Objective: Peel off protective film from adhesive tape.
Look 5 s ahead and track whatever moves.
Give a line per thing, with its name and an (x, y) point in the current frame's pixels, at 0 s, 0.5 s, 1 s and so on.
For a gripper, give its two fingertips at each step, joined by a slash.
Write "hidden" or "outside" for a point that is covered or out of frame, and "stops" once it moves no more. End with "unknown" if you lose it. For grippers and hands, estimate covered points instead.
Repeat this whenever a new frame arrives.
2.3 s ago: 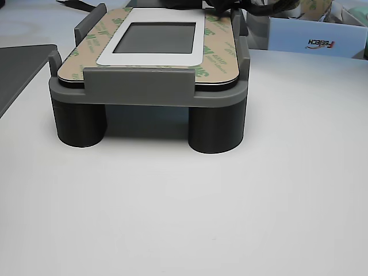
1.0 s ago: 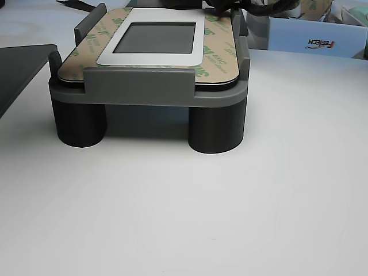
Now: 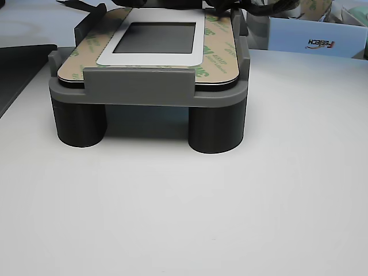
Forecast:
left gripper: (131, 7)/(140, 7) (133, 8)/(142, 8) (135, 9)/(145, 8) (137, 10)/(148, 9) (137, 13)/(148, 12) (138, 17)/(149, 15) (137, 17)/(148, 15) (135, 16)/(147, 14) (134, 15)/(146, 14) (133, 11)/(145, 10) (132, 6)/(144, 6)

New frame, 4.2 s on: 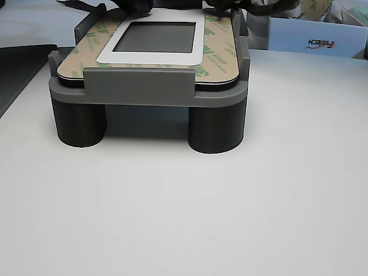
left gripper: (133, 14)/(145, 13) (132, 9)/(144, 9) (131, 4)/(143, 4) (134, 7)/(145, 6) (137, 11)/(148, 10) (138, 15)/(149, 13) (135, 13)/(146, 12) (131, 11)/(143, 11) (129, 11)/(141, 11) stops

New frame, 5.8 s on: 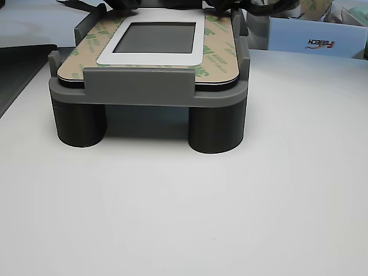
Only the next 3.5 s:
left gripper: (121, 9)/(133, 9) (124, 15)/(136, 13) (126, 16)/(138, 14) (127, 17)/(140, 16) (129, 18)/(142, 17) outside outside outside

